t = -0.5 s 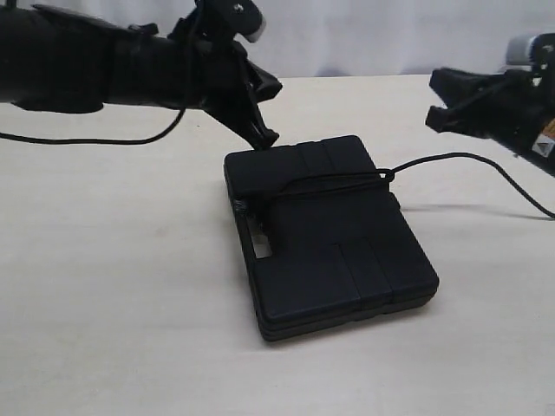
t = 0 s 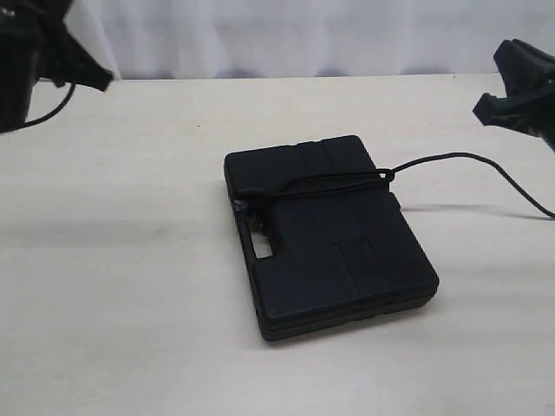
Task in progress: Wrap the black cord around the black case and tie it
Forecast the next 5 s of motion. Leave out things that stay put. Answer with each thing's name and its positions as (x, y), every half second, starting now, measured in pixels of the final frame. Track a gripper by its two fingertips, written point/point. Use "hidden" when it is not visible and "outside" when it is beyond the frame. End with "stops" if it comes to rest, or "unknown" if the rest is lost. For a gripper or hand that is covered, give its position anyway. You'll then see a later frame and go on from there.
robot's left gripper: (26, 14)/(26, 14) outside outside outside outside outside outside outside outside outside outside
robot's right gripper: (506, 48)/(510, 48) (522, 44)/(526, 43) outside outside outside outside outside stops

